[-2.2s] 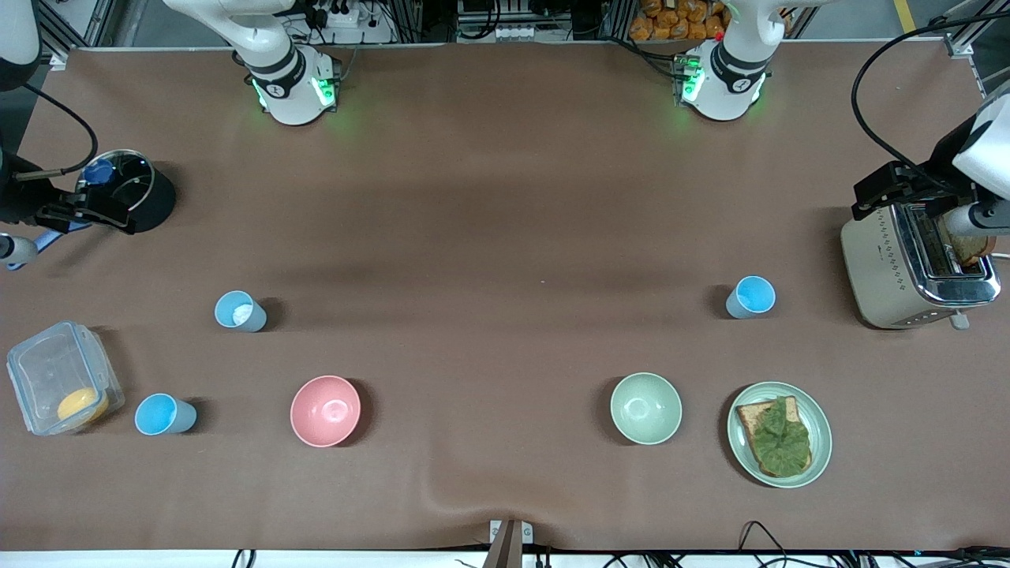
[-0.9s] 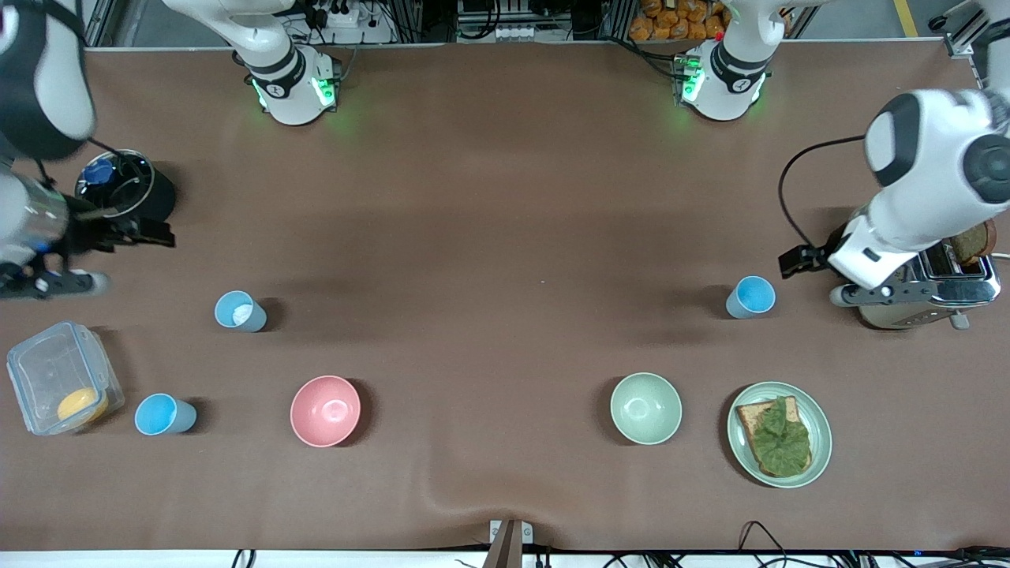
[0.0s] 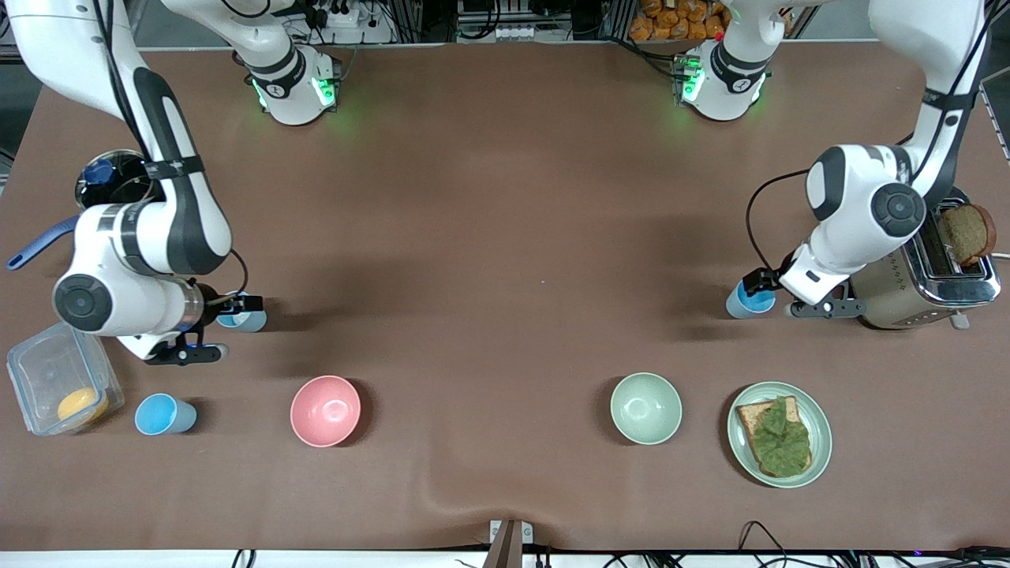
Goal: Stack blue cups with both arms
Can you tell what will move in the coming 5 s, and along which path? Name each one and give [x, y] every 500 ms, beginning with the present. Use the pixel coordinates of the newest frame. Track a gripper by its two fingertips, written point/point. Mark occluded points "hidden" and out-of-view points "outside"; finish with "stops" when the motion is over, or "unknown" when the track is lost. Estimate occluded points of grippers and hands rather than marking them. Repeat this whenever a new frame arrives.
blue cup with white inside: [240, 311] [240, 311] [242, 312] [248, 313] [273, 313] [374, 289] [429, 283] [451, 282] stops
blue cup: [750, 297] [750, 297] [754, 298] [767, 295] [789, 275] [771, 266] [766, 263] [762, 256] [758, 247] [721, 236] [640, 221]
robot's left gripper: [750, 294]/[793, 292] [749, 299]/[782, 298] [765, 303]/[767, 303] [789, 295]/[791, 295] [813, 279]/[814, 279] [794, 268]/[796, 268] [793, 265]/[795, 265] [779, 262]/[780, 262] [786, 248]/[788, 248] [746, 236]/[748, 235] [660, 217]/[662, 217]
robot's right gripper: [213, 308]/[258, 305] [227, 311]/[270, 308] [233, 310]/[272, 308] [254, 310]/[260, 309] [277, 311]/[278, 311] [385, 288]/[386, 289] [457, 281]/[458, 281] [460, 282]/[477, 288] [368, 290]/[413, 303] [233, 291]/[282, 295] [122, 276]/[177, 278]

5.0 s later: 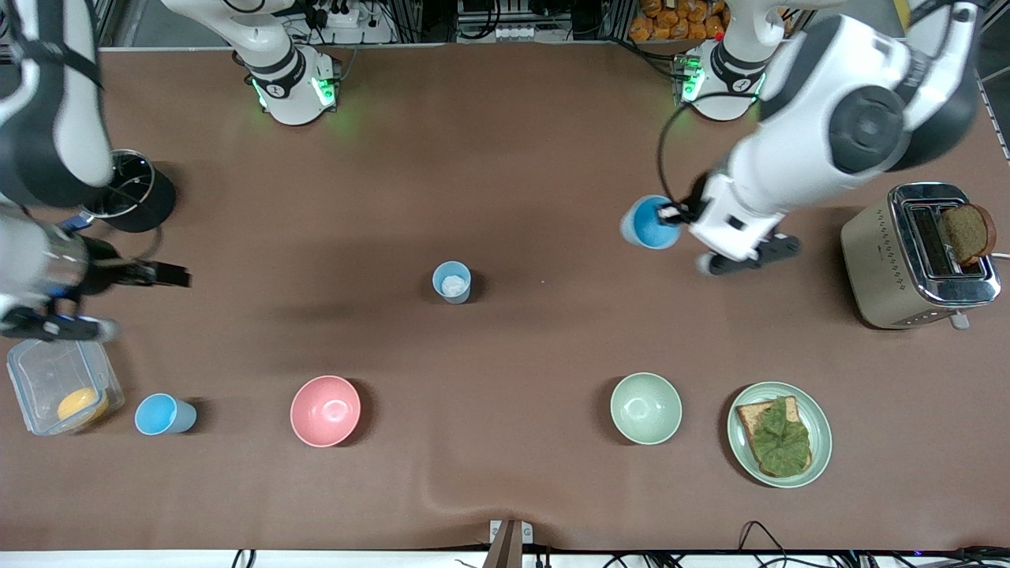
blue cup: [650, 222] [540, 223] [453, 255] [451, 269] stops
robot's left gripper: [669, 220]/[671, 220] [541, 217]/[542, 216] [468, 247]/[469, 246] [469, 260]/[471, 259] [467, 265]/[473, 263] [475, 297]/[515, 280] [661, 301]/[716, 285] [798, 276]/[862, 270] [834, 252]/[901, 246] [849, 222]/[916, 218] [848, 215]/[915, 211]
robot's right gripper: [132, 279]/[187, 281] [62, 229]/[120, 233] [61, 230]/[121, 235] [73, 236]/[133, 238] stops

